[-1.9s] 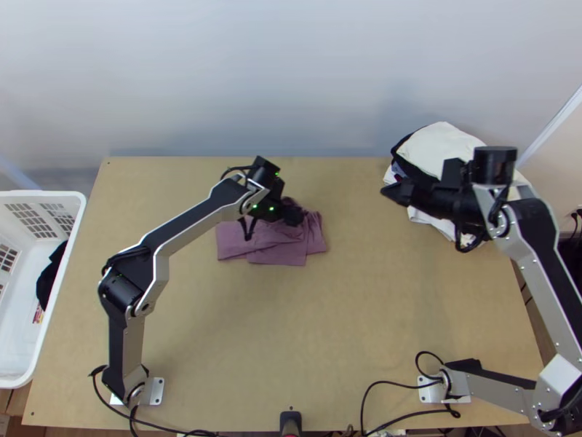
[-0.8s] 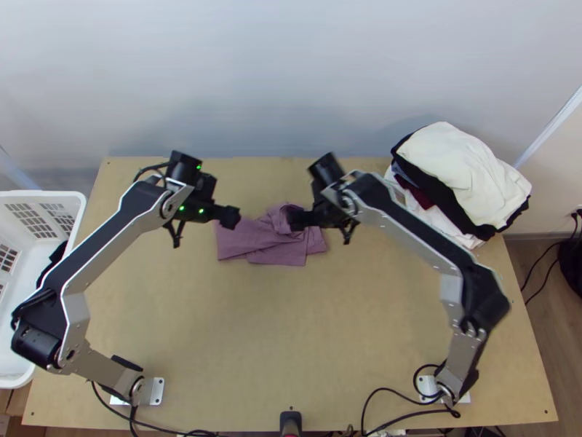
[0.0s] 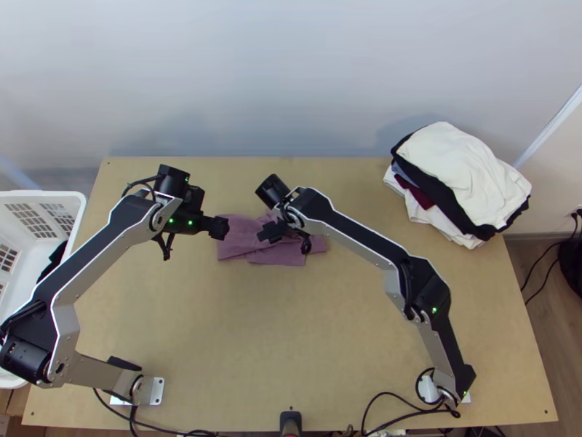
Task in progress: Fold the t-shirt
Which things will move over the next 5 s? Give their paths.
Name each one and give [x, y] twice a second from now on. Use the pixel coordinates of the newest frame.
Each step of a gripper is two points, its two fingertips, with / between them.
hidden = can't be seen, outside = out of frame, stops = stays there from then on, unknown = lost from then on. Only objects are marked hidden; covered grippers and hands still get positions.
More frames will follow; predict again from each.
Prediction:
mauve t-shirt: [271, 237] [273, 237] [277, 237] [283, 237] [283, 237] [283, 237] [286, 234] [287, 234] [287, 234] [287, 234] [282, 235]
robot's right gripper: [285, 225]/[285, 225] [285, 221]/[285, 221] [320, 216]/[320, 216] [346, 222]/[346, 222] [319, 210]/[319, 210] [314, 210]/[314, 210] [335, 197]/[335, 197] [343, 206]/[343, 206] [348, 214]/[348, 214] [348, 220]/[348, 220] [328, 221]/[328, 221]

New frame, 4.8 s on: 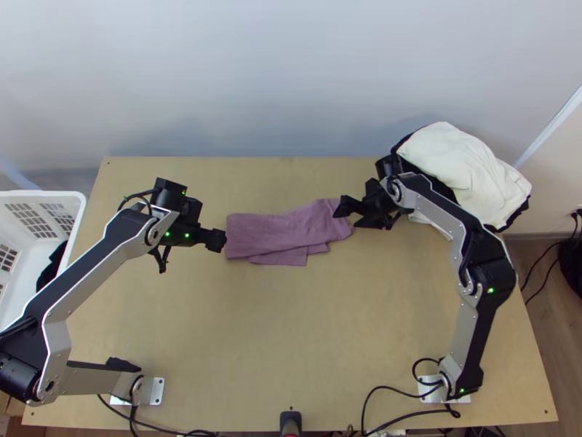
mauve t-shirt: [287, 234] [274, 237] [262, 239] [318, 182] [407, 100] [427, 108] [446, 116] [456, 131] [464, 149] [470, 163] [470, 163]
robot's left gripper: [216, 236]/[216, 236] [211, 236]/[211, 236] [204, 235]/[204, 235] [204, 234]/[204, 234] [204, 234]/[204, 234] [203, 235]/[203, 235] [205, 235]/[205, 235] [205, 234]/[205, 234] [204, 233]/[204, 233] [176, 215]/[176, 215] [15, 183]/[15, 183]
robot's right gripper: [343, 219]/[343, 219] [299, 233]/[299, 233] [290, 236]/[290, 236] [323, 172]/[323, 172] [409, 85]/[409, 85] [449, 76]/[449, 76] [467, 94]/[467, 94] [495, 137]/[495, 137] [539, 175]/[539, 175] [534, 141]/[534, 141] outside

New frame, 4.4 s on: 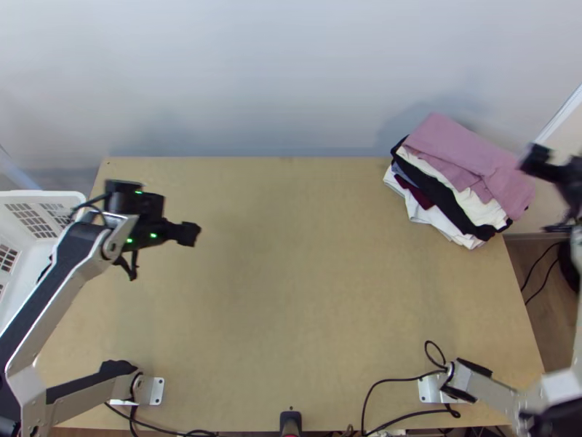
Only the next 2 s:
robot's left gripper: [188, 226]/[188, 226] [54, 161]/[54, 161] [54, 247]/[54, 247] [110, 262]/[110, 262] [109, 262]/[109, 262]
robot's right gripper: [553, 146]/[553, 146] outside [513, 246]/[513, 246] [452, 261]/[452, 261] [452, 261]/[452, 261]

